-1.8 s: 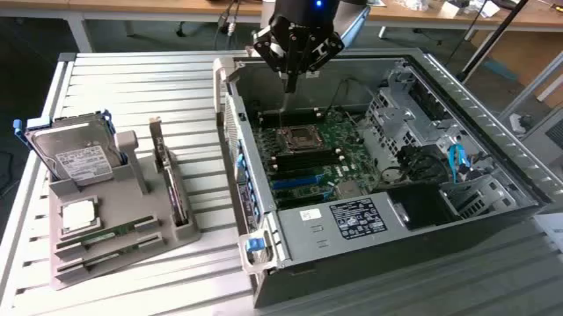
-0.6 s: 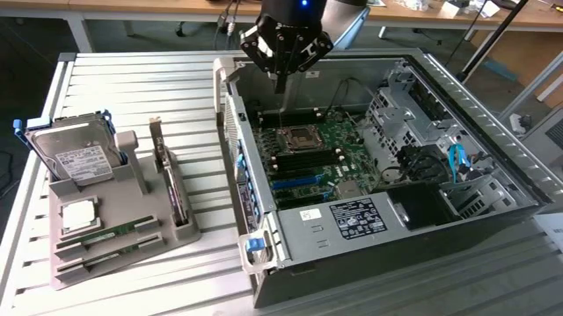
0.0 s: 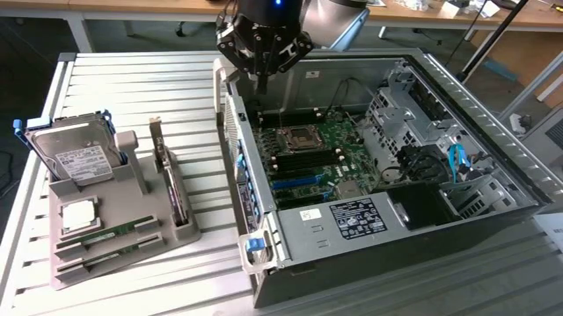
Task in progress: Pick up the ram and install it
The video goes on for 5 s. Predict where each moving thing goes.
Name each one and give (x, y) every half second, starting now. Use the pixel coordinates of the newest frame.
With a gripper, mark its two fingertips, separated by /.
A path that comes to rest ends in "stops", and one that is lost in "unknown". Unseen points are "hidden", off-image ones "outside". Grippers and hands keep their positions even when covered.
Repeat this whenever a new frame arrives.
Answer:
gripper: (264, 85)/(263, 85) (256, 85)/(256, 86) (253, 86)/(253, 86) (252, 86)/(251, 86) (245, 86)/(245, 86) (235, 87)/(235, 87) (229, 88)/(228, 88) (216, 89)/(216, 89) (205, 91)/(204, 91) (188, 93)/(187, 93) (164, 95)/(164, 96)

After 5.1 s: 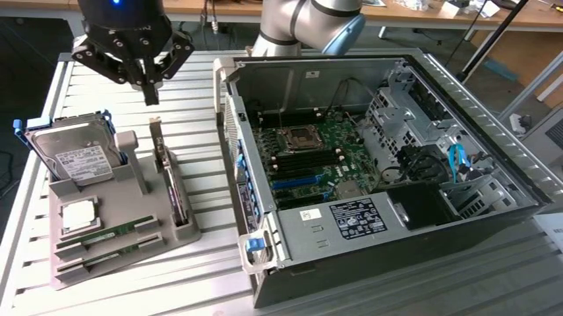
gripper: (157, 96)/(157, 96) (131, 99)/(130, 99) (127, 99)/(126, 99) (120, 100)/(120, 100) (118, 100)/(117, 100) (118, 104)/(117, 104) (117, 110)/(117, 110) (117, 116)/(116, 116) (117, 123)/(116, 124) (116, 130)/(116, 130) (116, 137)/(115, 137)

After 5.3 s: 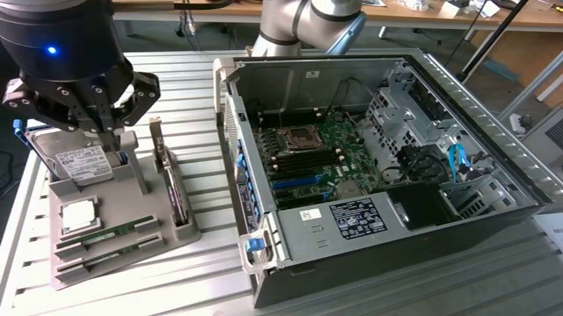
gripper: (116, 142)/(115, 142) (115, 151)/(115, 151) (115, 167)/(114, 167) (114, 178)/(113, 178) (113, 187)/(113, 187) (113, 188)/(113, 188) stops

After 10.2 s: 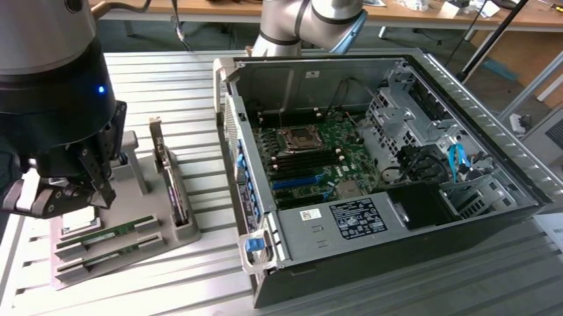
gripper: (105, 198)/(104, 198) (104, 200)/(104, 200) (104, 202)/(104, 202) (105, 203)/(105, 203) (105, 204)/(105, 204) (105, 204)/(105, 205) (116, 203)/(116, 203) (119, 203)/(119, 203) (119, 195)/(119, 196) (119, 190)/(119, 191) (119, 190)/(119, 191)

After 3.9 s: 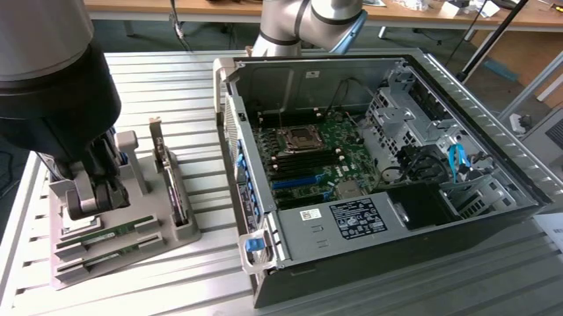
gripper: (119, 197)/(119, 198) (119, 190)/(119, 191) (119, 190)/(119, 191) (119, 190)/(119, 191) (118, 185)/(120, 196) (117, 182)/(120, 199) (111, 187)/(114, 204) (111, 191)/(114, 208) (114, 196)/(117, 213) (116, 201)/(119, 217) (119, 205)/(122, 221)

